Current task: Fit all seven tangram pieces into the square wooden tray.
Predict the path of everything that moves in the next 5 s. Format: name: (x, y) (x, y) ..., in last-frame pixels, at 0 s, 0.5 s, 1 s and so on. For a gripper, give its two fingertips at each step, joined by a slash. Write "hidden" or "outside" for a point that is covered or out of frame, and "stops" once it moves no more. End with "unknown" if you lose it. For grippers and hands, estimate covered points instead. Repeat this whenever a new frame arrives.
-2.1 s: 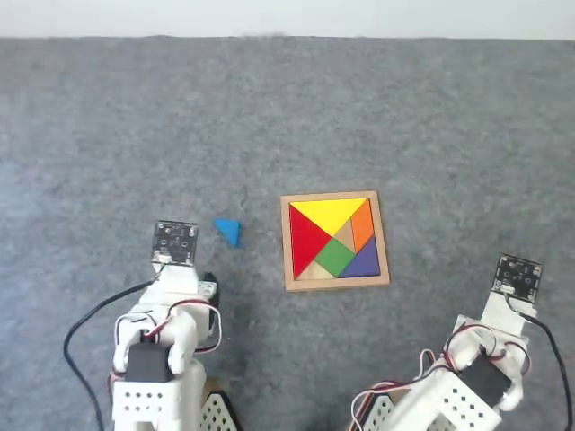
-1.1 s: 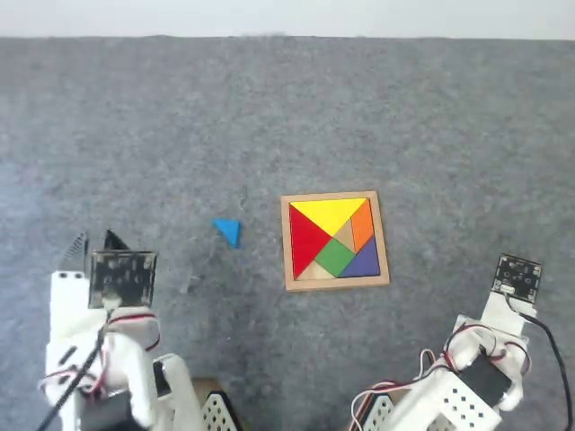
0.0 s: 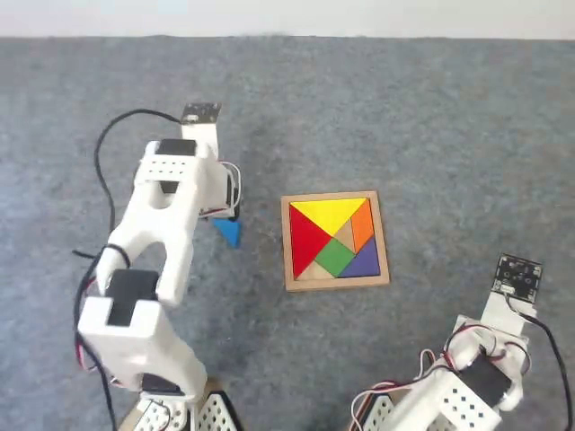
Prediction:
small blue triangle piece: (230, 230) (230, 230) (230, 231) (229, 235) (227, 240) (232, 245) (232, 245) hidden (229, 252) hidden hidden
left gripper: (208, 217)/(234, 219) (215, 232)/(244, 234) (219, 240)/(250, 238) (216, 238)/(244, 228) (212, 226)/(236, 220) (211, 195)/(241, 205) (219, 241)/(250, 260) (222, 246)/(248, 264) (226, 249)/(246, 263) (263, 247)/(274, 262) (302, 254)/(304, 271)

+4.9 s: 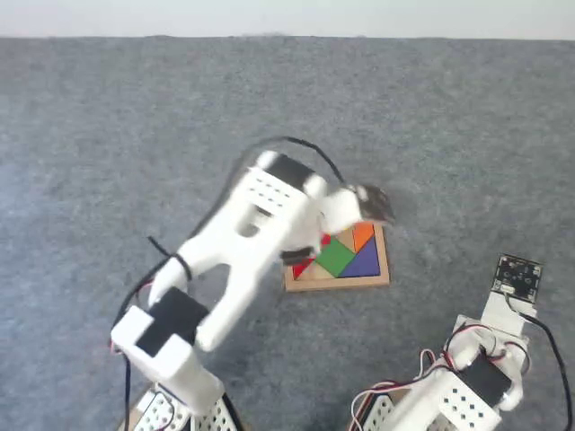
small blue triangle piece: hidden hidden hidden (325, 270) (322, 264) (319, 258) (316, 252) (313, 247) stops
square wooden tangram tray: (334, 241) (334, 241) (334, 241) (334, 239) (334, 234) (334, 229) (334, 224) (334, 220) stops
left gripper: (292, 245)/(296, 261) (323, 271)/(321, 290) (321, 268)/(321, 288) (317, 260)/(317, 282) (316, 249)/(318, 270) (315, 238)/(318, 258) (311, 229)/(317, 248) (308, 220)/(315, 238) (287, 206)/(299, 220) (242, 185)/(263, 191) (213, 204)/(238, 207)

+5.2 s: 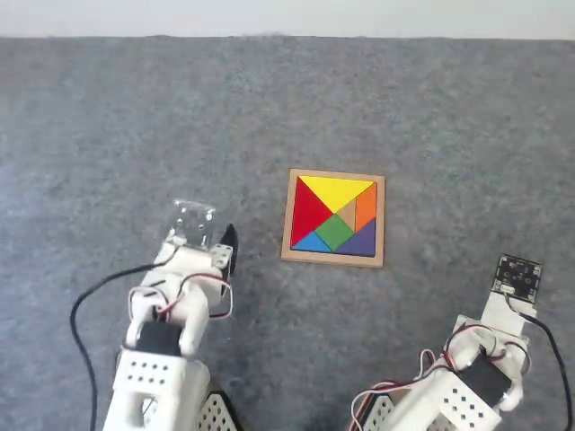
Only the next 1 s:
left gripper: (207, 223)/(231, 224) (178, 258)/(201, 258) (170, 271)/(192, 270)
right gripper: (476, 313)/(492, 321) (422, 301)/(440, 298) (407, 298)/(425, 293)

